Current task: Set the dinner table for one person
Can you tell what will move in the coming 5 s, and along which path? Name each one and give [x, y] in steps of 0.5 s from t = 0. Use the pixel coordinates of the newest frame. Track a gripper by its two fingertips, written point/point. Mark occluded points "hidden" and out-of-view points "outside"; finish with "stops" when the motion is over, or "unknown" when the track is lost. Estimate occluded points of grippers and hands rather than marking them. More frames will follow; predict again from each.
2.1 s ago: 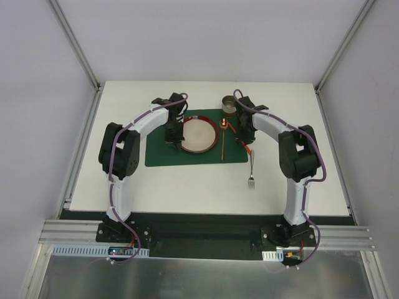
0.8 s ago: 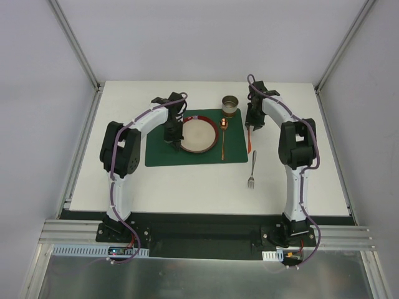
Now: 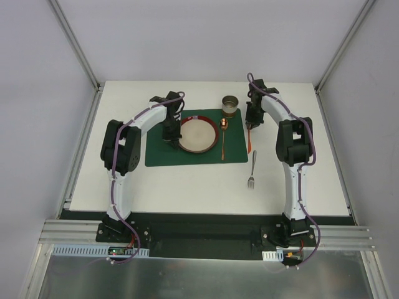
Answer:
orange knife: [249, 137] [252, 139] [254, 141] [253, 142] [253, 143] [253, 143] [253, 143] [254, 143] [254, 143] [252, 145] [251, 146]
robot's right gripper: [249, 128]/[251, 128] [253, 129]/[253, 129] [258, 134]/[258, 134] [265, 142]/[265, 142] [260, 130]/[265, 130] [256, 130]/[261, 131] [254, 133]/[258, 133] [255, 134]/[255, 134] [258, 133]/[259, 133] [262, 127]/[262, 127] [248, 135]/[248, 135]

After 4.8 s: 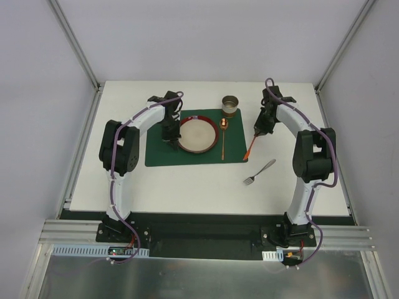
robot's right gripper: [256, 135]/[257, 135] [246, 132]/[246, 132] [260, 131]/[260, 131] [265, 134]/[270, 140] [261, 114]/[273, 117] [264, 133]/[276, 132] [269, 133]/[280, 132] [269, 131]/[280, 131] [269, 133]/[280, 133] [270, 142]/[281, 142] [271, 154]/[282, 154]

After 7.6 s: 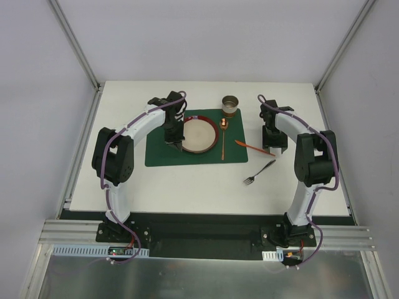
orange knife: [254, 148] [252, 147] [251, 146] [249, 145] [248, 145] [246, 144] [245, 143] [243, 143] [242, 142] [240, 141] [239, 140]
robot's right gripper: [271, 152]/[282, 152] [270, 144]/[281, 144] [273, 151]/[284, 151] [272, 156]/[283, 157] [265, 158]/[276, 157] [253, 157]/[264, 156] [255, 157]/[263, 156] [252, 162]/[260, 161] [253, 162]/[253, 162] [252, 153]/[252, 153] [243, 150]/[243, 150]

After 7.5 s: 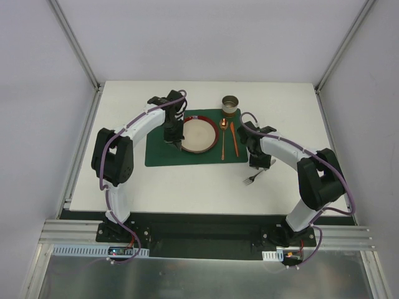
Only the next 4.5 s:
silver fork: [259, 173] [259, 173] [259, 173] [259, 172] [258, 169] [257, 166] [244, 160] [223, 156] [202, 151] [191, 150]
robot's left gripper: [180, 149]/[181, 149] [180, 150]/[181, 150] [180, 150]/[181, 150] [180, 150]/[181, 150] [180, 150]/[181, 150] [180, 150]/[181, 150] [180, 150]/[181, 149] [177, 146]/[178, 146] [171, 141]/[172, 140] [164, 141]/[165, 140]
robot's right gripper: [259, 168]/[265, 169] [254, 167]/[262, 168] [253, 170]/[261, 172] [255, 173]/[262, 176] [256, 172]/[256, 172] [256, 171]/[256, 171] [248, 161]/[248, 161] [224, 158]/[224, 158] [203, 153]/[203, 153] [184, 156]/[184, 156]

